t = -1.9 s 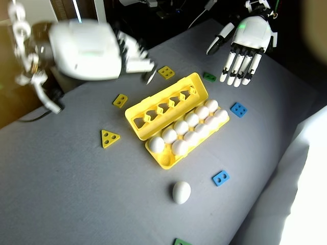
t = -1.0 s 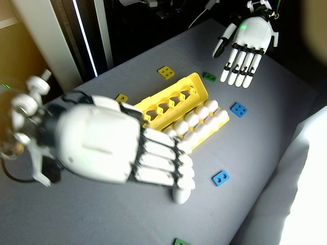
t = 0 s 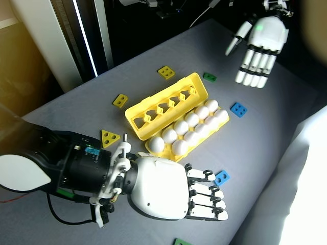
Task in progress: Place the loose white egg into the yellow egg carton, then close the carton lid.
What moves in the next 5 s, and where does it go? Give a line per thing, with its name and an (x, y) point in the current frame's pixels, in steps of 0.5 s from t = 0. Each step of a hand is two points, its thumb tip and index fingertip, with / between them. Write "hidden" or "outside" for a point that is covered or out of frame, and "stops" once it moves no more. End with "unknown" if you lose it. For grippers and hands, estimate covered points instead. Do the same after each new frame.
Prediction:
left robot hand: (170, 167)/(215, 177) (175, 175)/(212, 182) (180, 182)/(209, 187) (180, 185)/(206, 188) (178, 187)/(202, 189) (176, 189)/(199, 190) (175, 191)/(197, 192) (174, 192)/(194, 193) (174, 191)/(193, 191) (175, 190)/(193, 191) (177, 187)/(195, 188)
right robot hand: (226, 55)/(238, 82) (217, 47)/(222, 74) (208, 39)/(206, 66) (206, 38)/(203, 65) stops

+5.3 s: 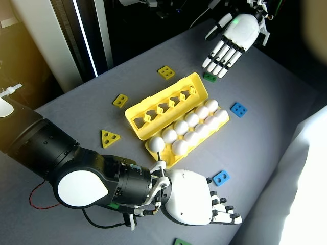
left robot hand: (178, 185)/(197, 187) (177, 173)/(197, 174) (177, 160)/(196, 162) (175, 153)/(194, 154) (170, 153)/(189, 154) (165, 153)/(184, 153) (168, 142)/(193, 149) (172, 131)/(214, 143) (148, 122)/(201, 145) (105, 111)/(163, 152) (103, 117)/(159, 154)
right robot hand: (206, 39)/(204, 67) (206, 39)/(204, 67) (206, 39)/(203, 67) (205, 39)/(203, 67) (205, 39)/(203, 68) (204, 39)/(203, 68) (205, 39)/(203, 68) (204, 40)/(202, 68) (198, 42)/(196, 71) (190, 46)/(186, 75) (184, 48)/(181, 77)

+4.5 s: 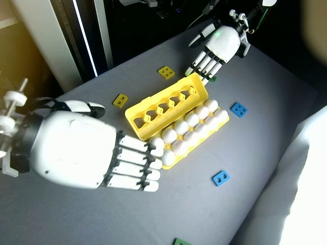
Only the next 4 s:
yellow egg carton lid: (167, 106) (167, 106) (172, 111) (183, 123) (189, 131) (189, 129) stops
left robot hand: (105, 111)/(163, 152) (103, 117)/(159, 154) (102, 120)/(157, 155) (103, 120)/(156, 154) (104, 120)/(155, 153) (103, 120)/(153, 151) (103, 117)/(152, 148) (103, 113)/(152, 144) (95, 115)/(147, 141)
right robot hand: (190, 46)/(186, 75) (184, 48)/(181, 77) (184, 53)/(182, 82) (192, 62)/(194, 92) (196, 68)/(200, 97) (200, 60)/(203, 88) (210, 42)/(212, 69) (215, 27)/(219, 54) (208, 31)/(214, 59)

